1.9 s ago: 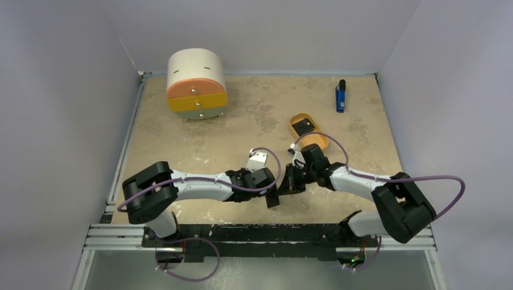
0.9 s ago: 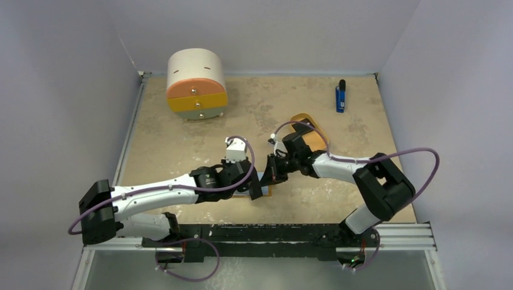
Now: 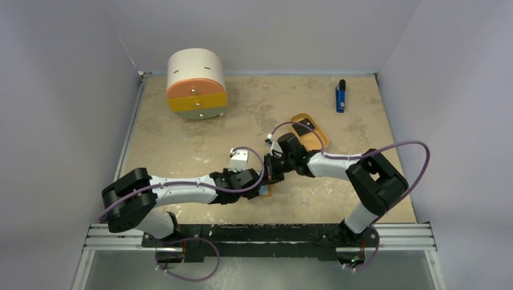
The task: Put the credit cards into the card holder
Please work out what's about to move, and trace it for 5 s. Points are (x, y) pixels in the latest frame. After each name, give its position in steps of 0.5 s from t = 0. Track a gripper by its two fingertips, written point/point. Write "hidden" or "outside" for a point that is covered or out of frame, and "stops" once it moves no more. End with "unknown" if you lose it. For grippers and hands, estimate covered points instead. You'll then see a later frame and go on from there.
robot's left gripper: (237, 183)/(238, 183) (238, 181)/(239, 181) (238, 181)/(238, 181) (238, 181)/(238, 181) (237, 181)/(238, 181) (237, 182)/(238, 182) (237, 182)/(237, 182) (237, 182)/(237, 182) (237, 182)/(238, 182) (236, 183)/(237, 183) (225, 179)/(226, 179)

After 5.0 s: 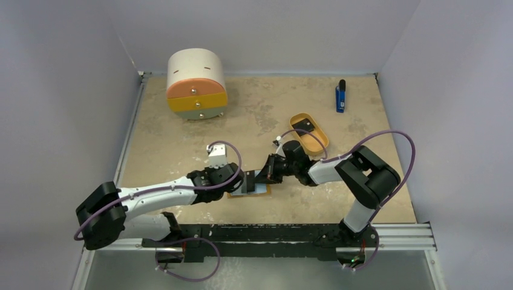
robot's left gripper: (224, 179)/(225, 179) (222, 184)/(223, 184) (227, 182)/(227, 182) (228, 182)/(229, 182) (229, 182)/(230, 182) (226, 183)/(227, 183) (224, 177)/(231, 176) (244, 180)/(248, 180) (245, 183)/(248, 183) (235, 182)/(238, 181) (224, 188)/(228, 188)
robot's right gripper: (253, 181)/(253, 181) (253, 181)/(253, 181) (250, 182)/(250, 182) (246, 182)/(249, 183) (245, 183)/(248, 184) (245, 168)/(258, 170) (274, 169)/(291, 168) (273, 184)/(290, 180) (266, 178)/(282, 174) (270, 178)/(279, 176) (276, 176)/(276, 176)

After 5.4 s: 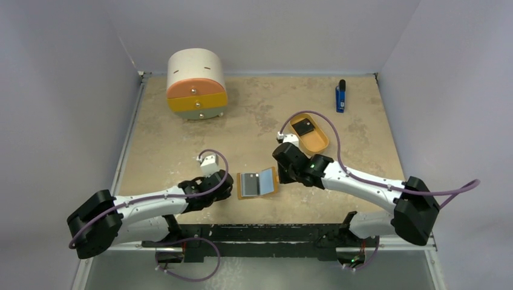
orange card holder: (257, 183) (258, 184) (255, 184) (248, 185) (243, 186) stops
robot's left gripper: (224, 189)/(228, 188) (233, 183)/(237, 183) (232, 183)/(235, 183) (233, 184)/(235, 184) (223, 182)/(225, 182) (221, 188)/(221, 188) (213, 187)/(214, 187) (211, 186)/(212, 186) (216, 187)/(217, 187) stops
robot's right gripper: (281, 175)/(281, 175) (286, 184)/(286, 184) (271, 178)/(271, 178) (252, 175)/(252, 175) (247, 173)/(247, 173) (237, 176)/(237, 176) (227, 182)/(232, 180) (237, 169)/(248, 166) (261, 179)/(271, 179) (246, 180)/(254, 179) (239, 182)/(246, 180)

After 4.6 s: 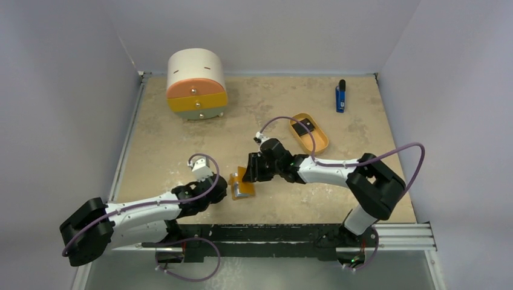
orange card holder: (243, 184) (240, 186) (238, 186) (238, 186) (237, 186) (235, 185) (231, 185) stops
robot's right gripper: (243, 179)/(251, 178) (238, 182)/(245, 181) (234, 183)/(241, 182) (233, 183)/(241, 182) (233, 183)/(241, 182) (234, 185)/(245, 183) (240, 190)/(250, 190) (234, 187)/(244, 189) (236, 184)/(245, 186) stops

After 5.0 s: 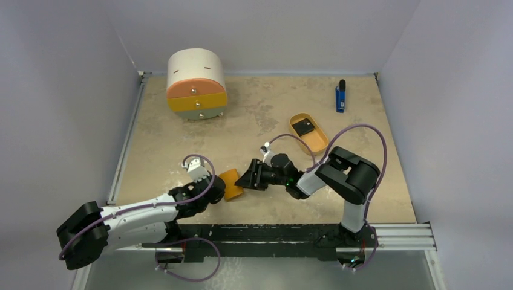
orange card holder: (231, 184) (231, 184) (231, 184) (231, 184) (231, 184) (233, 182) (247, 149) (274, 94) (289, 83) (294, 75) (287, 74)
robot's left gripper: (219, 186)/(220, 186) (219, 187)/(220, 186) (219, 187)/(220, 186) (219, 187)/(220, 186) (219, 187)/(220, 186) (219, 187)/(220, 186) (208, 156)/(217, 151) (180, 119)/(194, 107) (231, 99)/(248, 93) (251, 73)/(265, 65) (258, 78)/(275, 69)
robot's right gripper: (235, 183)/(242, 185) (232, 184)/(239, 185) (233, 188)/(239, 188) (231, 190)/(236, 191) (230, 190)/(234, 192) (231, 192)/(233, 192) (245, 166)/(248, 165) (292, 92)/(296, 89) (300, 84)/(303, 81) (298, 72)/(301, 70) (294, 72)/(297, 70)

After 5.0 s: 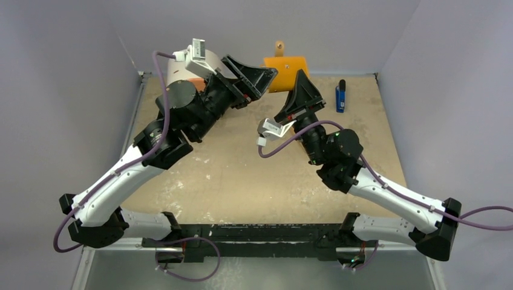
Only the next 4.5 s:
orange card holder: (286, 74) (287, 74) (285, 74) (282, 75) (262, 76) (226, 98) (231, 156) (241, 171) (244, 169) (244, 166)
robot's left gripper: (258, 78)/(275, 70) (256, 86)/(274, 78) (275, 84)/(284, 80) (277, 83)/(285, 79) (272, 81)/(275, 80) (214, 103)/(218, 103) (217, 165)/(219, 169) (236, 172)/(236, 177) (238, 169)/(238, 174) (239, 167)/(239, 172)
robot's right gripper: (295, 72)/(297, 70) (295, 72)/(298, 70) (294, 73)/(297, 71) (293, 73)/(295, 71) (282, 81)/(292, 70) (268, 120)/(287, 91) (274, 171)/(275, 140) (264, 178)/(258, 152) (261, 174)/(256, 154) (254, 175)/(250, 164)

